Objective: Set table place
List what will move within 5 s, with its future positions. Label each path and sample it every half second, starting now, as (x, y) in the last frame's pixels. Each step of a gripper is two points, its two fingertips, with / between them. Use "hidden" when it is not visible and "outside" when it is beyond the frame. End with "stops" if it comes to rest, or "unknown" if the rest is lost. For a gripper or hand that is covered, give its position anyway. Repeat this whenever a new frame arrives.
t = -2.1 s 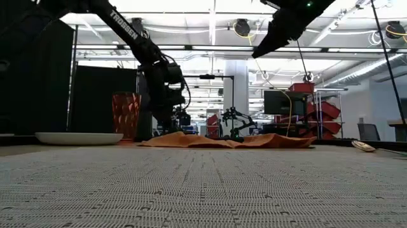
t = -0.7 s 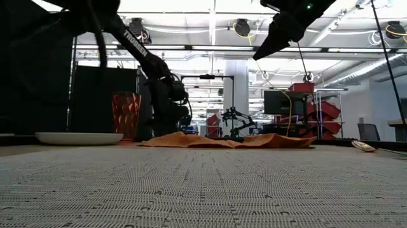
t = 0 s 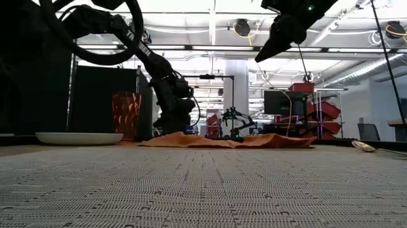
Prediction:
orange cloth napkin: (227, 141) (227, 141) (225, 141) (212, 137) (202, 133) (194, 130) (188, 129) (184, 128) stops
left gripper: (163, 137)/(176, 136) (165, 137)/(172, 136) (166, 136)/(170, 135) (170, 115)/(173, 114) (164, 100)/(167, 100) (156, 91)/(159, 90) (152, 89)/(155, 89) (150, 87)/(153, 86) (151, 85)/(154, 85) stops
right gripper: (255, 60)/(258, 62) (255, 60)/(258, 62) (259, 85)/(262, 87) (258, 114)/(261, 115) (261, 126)/(267, 126) (266, 133)/(274, 132) (267, 134)/(280, 134) (267, 136)/(281, 137) (266, 136)/(279, 137) (263, 136)/(271, 137) (262, 137)/(272, 138)

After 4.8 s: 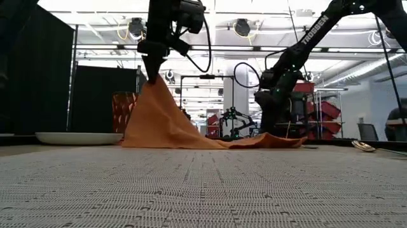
orange cloth napkin: (183, 127) (183, 127) (183, 127) (181, 127) (181, 127) (188, 122) (196, 108) (201, 89) (209, 72) (219, 58) (231, 62)
left gripper: (151, 84)/(154, 84) (151, 84)/(155, 83) (151, 84)/(155, 83) (151, 83)/(155, 83) (151, 82)/(154, 82) (149, 75)/(152, 74) (143, 57)/(146, 57) (137, 41)/(140, 40) (137, 23)/(140, 22) (140, 4)/(144, 4) (143, 2)/(147, 2)
right gripper: (261, 136)/(268, 137) (264, 137)/(278, 139) (261, 137)/(276, 139) (255, 137)/(264, 138) (250, 131)/(254, 132) (247, 113)/(250, 114) (251, 85)/(254, 87) (261, 53)/(264, 56) (275, 27)/(279, 30) (292, 6)/(296, 8) (298, 0)/(302, 2)

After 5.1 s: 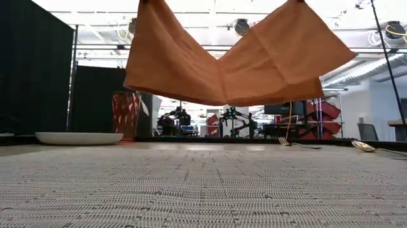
orange cloth napkin: (234, 63) (231, 53) (229, 42) (197, 64) (166, 86) (147, 99) stops
left gripper: (144, 3)/(148, 2) (138, 2)/(141, 1) (132, 2)/(135, 1) (131, 9)/(134, 7) (129, 16)/(133, 14) (128, 19)/(131, 17) (127, 17)/(130, 15) (126, 15)/(129, 12) stops
right gripper: (298, 0)/(303, 1) outside outside outside outside (261, 47)/(268, 51) (240, 59)/(247, 65) (220, 71)/(227, 78) (201, 82)/(207, 90) (188, 92)/(196, 97) (184, 96)/(193, 99)

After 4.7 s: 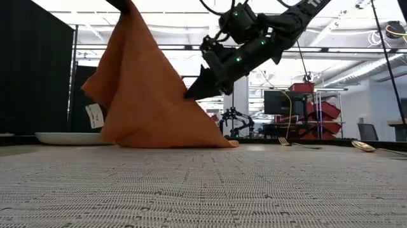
orange cloth napkin: (148, 98) (150, 97) (151, 96) (172, 93) (205, 87) (221, 76) (243, 62) (249, 52) (261, 43) (259, 37) (256, 38)
left gripper: (127, 14)/(130, 11) (127, 13)/(131, 11) (128, 13)/(131, 10) (146, 12)/(149, 10) (180, 12)/(183, 10) (211, 23)/(214, 20) (216, 16)/(224, 14) (216, 18)/(221, 15) (214, 33)/(217, 30) (218, 35)/(221, 30) (216, 44)/(221, 41)
right gripper: (184, 96)/(195, 99) (184, 96)/(191, 99) (183, 96)/(188, 98) (191, 77)/(194, 79) (206, 47)/(208, 49) (221, 26)/(224, 28) (235, 8)/(239, 10) outside outside outside outside

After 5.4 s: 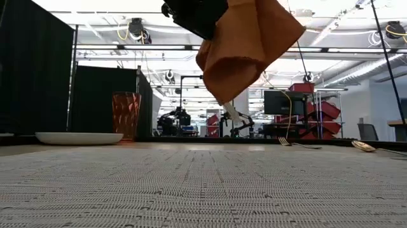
orange cloth napkin: (247, 41) (252, 41) (247, 47) (243, 55) (237, 67) (220, 79) (195, 89) (174, 99) (149, 106) (117, 112) (91, 123)
left gripper: (210, 41)/(221, 42) (213, 49)/(222, 46) (208, 53)/(214, 50) (202, 53)/(205, 50) (185, 36)/(188, 35) (169, 35)/(173, 33) (160, 30)/(164, 27) (148, 30)/(152, 27) (110, 31)/(114, 29) (56, 29)/(61, 28) (12, 29)/(19, 29)
right gripper: outside outside outside outside outside (259, 17)/(262, 19) (271, 27)/(275, 31) (279, 28)/(282, 32) (280, 31)/(284, 35) (281, 39)/(285, 42) (281, 45)/(285, 48)

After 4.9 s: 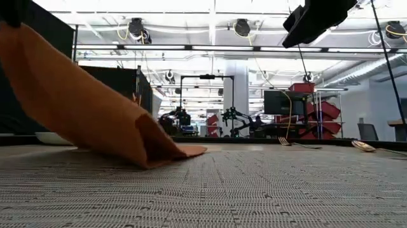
orange cloth napkin: (92, 116) (87, 150) (86, 157) (86, 157) (86, 157) (86, 157) (86, 157) (84, 157) (91, 155) (100, 153) (104, 152)
grey woven placemat: (203, 185) (203, 185) (203, 185) (203, 185) (203, 185) (203, 185) (203, 185) (199, 185) (207, 182) (216, 180) (217, 179)
left gripper: (13, 27)/(19, 27) (10, 37)/(19, 36) outside outside outside (0, 130)/(0, 127) (0, 142)/(5, 138) (0, 149)/(6, 146) (15, 149)/(22, 147) (35, 143)/(42, 142) (48, 138)/(55, 137)
right gripper: (282, 44)/(286, 48) (275, 45)/(279, 50) (260, 54)/(277, 64) (244, 65)/(276, 83) (230, 54)/(271, 81) (218, 38)/(266, 74) (216, 38)/(265, 74) (213, 68)/(264, 95) (179, 95)/(236, 102) (154, 111)/(216, 104) (153, 142)/(213, 123)

